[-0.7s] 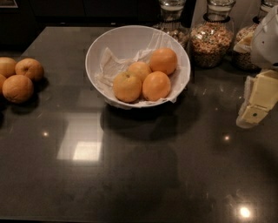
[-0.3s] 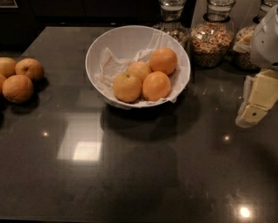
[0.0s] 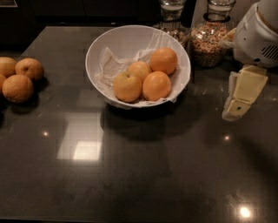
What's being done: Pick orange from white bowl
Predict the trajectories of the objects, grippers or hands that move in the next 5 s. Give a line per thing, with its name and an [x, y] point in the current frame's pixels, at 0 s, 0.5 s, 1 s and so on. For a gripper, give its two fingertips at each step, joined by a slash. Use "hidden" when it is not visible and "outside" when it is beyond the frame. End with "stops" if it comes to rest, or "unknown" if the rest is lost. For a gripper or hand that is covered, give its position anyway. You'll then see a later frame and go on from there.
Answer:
robot gripper: [230, 117]/[221, 44] [200, 102]/[188, 34] [186, 96]/[172, 30] [179, 93]/[164, 29] [172, 91]/[157, 27] [162, 87]/[149, 34] [154, 87]/[140, 37] [146, 89]/[131, 42] [140, 92]/[126, 47] [136, 96]/[122, 53] [135, 100]/[121, 59]

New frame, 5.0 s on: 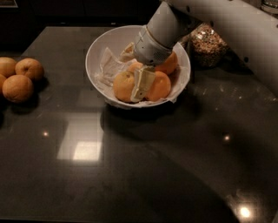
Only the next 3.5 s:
yellowish orange: [127, 87] [127, 87] [127, 87] [127, 87] [127, 87] [127, 86] [133, 77] [138, 69]
robot gripper: [135, 100]/[121, 59] [137, 102]/[122, 62] [136, 103]/[121, 66] [134, 103]/[120, 69] [132, 102]/[122, 72] [131, 102]/[123, 73] [136, 94]/[128, 63] [141, 87]/[133, 55]

